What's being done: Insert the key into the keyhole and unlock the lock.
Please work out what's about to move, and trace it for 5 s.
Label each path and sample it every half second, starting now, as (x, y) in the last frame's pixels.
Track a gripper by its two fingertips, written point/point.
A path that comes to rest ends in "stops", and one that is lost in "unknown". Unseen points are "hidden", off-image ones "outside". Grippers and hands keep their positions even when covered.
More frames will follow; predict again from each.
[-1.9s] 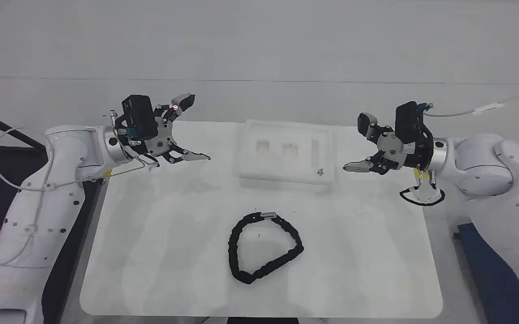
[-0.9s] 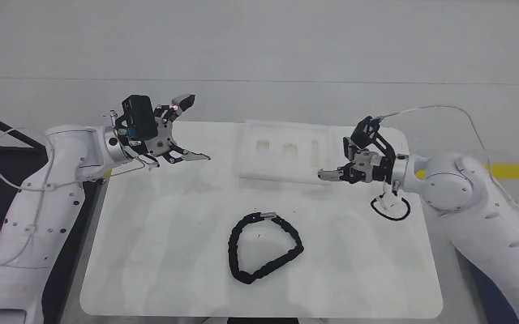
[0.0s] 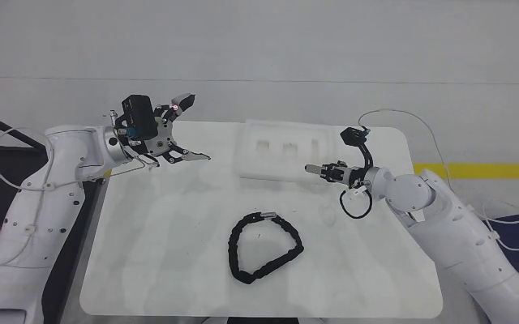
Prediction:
silver key: hidden hidden hidden hidden hidden hidden (320, 171) (324, 168) (319, 168) (354, 147) (357, 145)
robot's left gripper: (192, 94)/(209, 159) (192, 94)/(209, 159) (192, 94)/(209, 159) (192, 94)/(209, 159) (192, 94)/(209, 159) (192, 94)/(209, 159) (192, 94)/(209, 159) (192, 94)/(209, 159) (192, 94)/(209, 159) (192, 94)/(209, 159) (202, 105)/(217, 168)
robot's right gripper: (305, 167)/(332, 169) (305, 168)/(332, 169) (301, 174)/(332, 173) (299, 172)/(326, 171) (308, 172)/(324, 170) (315, 172)/(323, 172) (320, 172)/(321, 172) (325, 167)/(326, 167) (321, 166)/(322, 166) (358, 145)/(358, 145) (366, 142)/(366, 142)

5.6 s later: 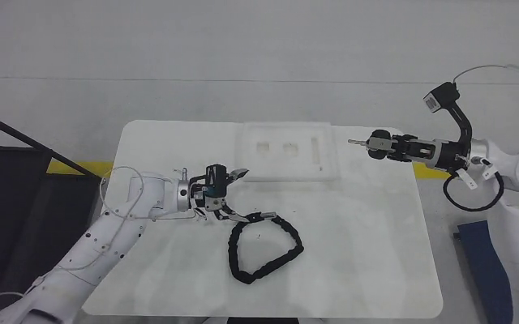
silver key: (362, 143) (362, 143) (362, 143) (362, 143) (362, 143) (362, 143) (362, 143) (362, 143) (367, 149) (375, 161) (377, 167)
black chain lock: (264, 246) (264, 246) (264, 246) (264, 246) (264, 246) (264, 246) (264, 245) (266, 240) (275, 227) (289, 209) (299, 201)
robot's left gripper: (247, 169)/(248, 223) (259, 190)/(256, 240) (260, 190)/(257, 240) (260, 190)/(262, 238) (263, 194)/(264, 236) (267, 205)/(268, 228) (267, 207)/(267, 224) (273, 207)/(273, 209) (284, 195)/(284, 197) (298, 189)/(298, 191) (319, 184)/(319, 187)
robot's right gripper: (366, 142)/(366, 142) (366, 142)/(366, 142) (366, 142)/(366, 142) (366, 142)/(366, 142) (366, 142)/(366, 142) (366, 142)/(366, 142) (366, 142)/(366, 142) (366, 142)/(366, 142) (362, 148)/(362, 148) (375, 166)/(375, 166) (393, 151)/(393, 151)

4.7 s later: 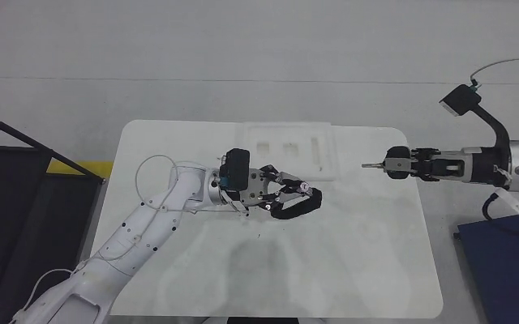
silver key: (378, 165) (377, 168) (376, 171) (373, 180) (374, 188) (374, 187) (372, 185) (371, 183) (370, 183) (368, 184) (366, 184)
black chain lock: (295, 202) (302, 200) (308, 197) (317, 194) (328, 196) (335, 200) stops
robot's left gripper: (304, 186)/(304, 189) (323, 181)/(322, 184) (322, 181)/(322, 183) (332, 177)/(332, 179) (345, 177)/(345, 179) (355, 184)/(355, 187) stops
robot's right gripper: (383, 163)/(383, 163) (393, 151)/(393, 151) (389, 156)/(389, 156) (375, 178)/(375, 177) (380, 186)/(380, 186) (379, 185)/(380, 184) (375, 184)/(375, 184) (375, 181)/(375, 181) (374, 180)/(375, 180) (370, 182)/(370, 182) (363, 182)/(364, 182)

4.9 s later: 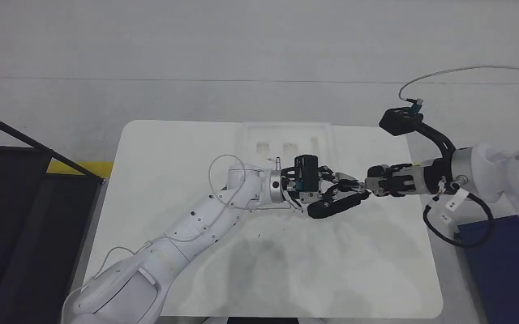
silver key: (366, 185) (365, 179) (351, 164) (348, 160) (354, 162) (354, 166) (354, 174) (355, 181) (352, 183) (354, 188) (352, 198)
black chain lock: (337, 200) (334, 198) (326, 198) (320, 196) (323, 198) (325, 200) (323, 202) (322, 204) (320, 205) stops
robot's left gripper: (358, 184)/(359, 186) (349, 178)/(350, 180) (336, 170)/(336, 172) (332, 170)/(333, 172) (338, 173)/(339, 175) (341, 175)/(341, 176) (341, 181)/(341, 183) (341, 186)/(341, 188) (338, 187)/(338, 189) (340, 190)/(340, 192) (337, 191)/(337, 193)
robot's right gripper: (365, 183)/(365, 183) (349, 167)/(374, 152) (370, 187)/(379, 140) (367, 193)/(379, 137) (353, 213)/(363, 144) (348, 234)/(354, 164) (353, 224)/(359, 154) (353, 202)/(355, 159) (350, 183)/(350, 179) (348, 195)/(348, 194) (355, 209)/(359, 178)

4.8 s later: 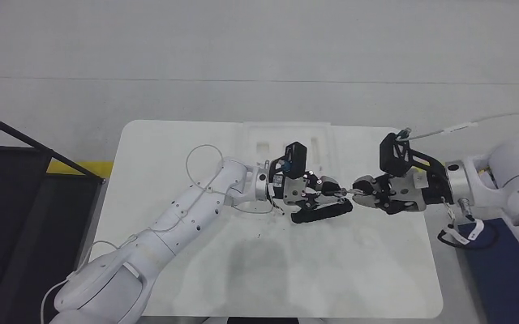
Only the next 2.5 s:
silver key: (355, 192) (347, 206) (338, 220) (332, 232) stops
black chain lock: (321, 207) (317, 212) (314, 217) (311, 220) stops
robot's left gripper: (340, 191)/(340, 193) (328, 194)/(328, 196) (317, 209)/(316, 224) (310, 157)/(308, 211) (282, 113)/(280, 175) (254, 101)/(252, 165)
robot's right gripper: (352, 201)/(353, 195) (364, 207)/(372, 161) (373, 197)/(386, 153) (372, 195)/(383, 150) (362, 172)/(370, 120) (358, 151)/(368, 99)

